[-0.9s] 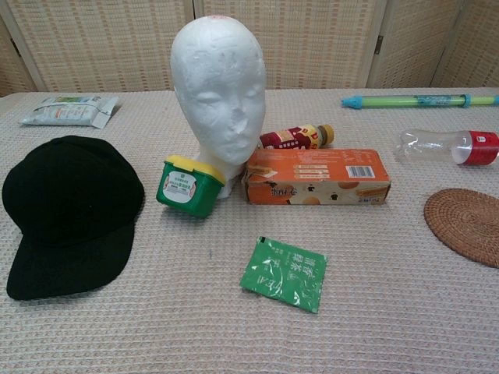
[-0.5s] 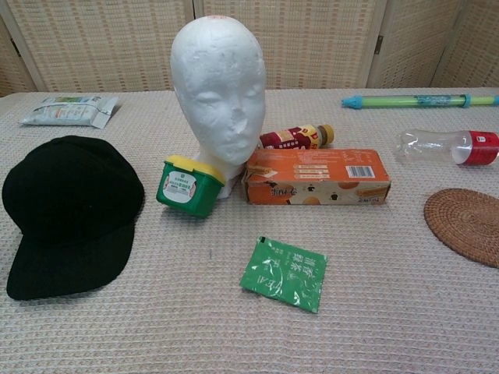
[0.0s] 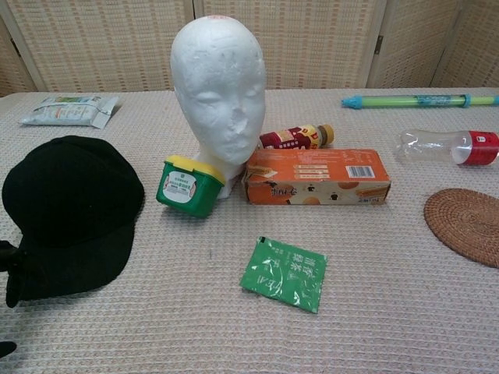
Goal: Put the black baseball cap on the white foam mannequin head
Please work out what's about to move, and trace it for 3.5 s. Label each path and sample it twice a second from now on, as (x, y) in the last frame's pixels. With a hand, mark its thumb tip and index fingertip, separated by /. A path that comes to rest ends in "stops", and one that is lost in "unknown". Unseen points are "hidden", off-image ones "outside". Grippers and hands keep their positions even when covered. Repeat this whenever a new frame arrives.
black baseball cap: (72, 216) (72, 216) (72, 199) (70, 156) (69, 27) (152, 0) (224, 48) (217, 88)
five-fingered robot hand: (14, 346)/(12, 304) (67, 310)/(76, 273) (52, 270)/(52, 251) (27, 195)/(17, 191) (17, 48)/(8, 23) (105, 0)/(97, 0) (199, 94)/(202, 60) (182, 150)/(201, 27)

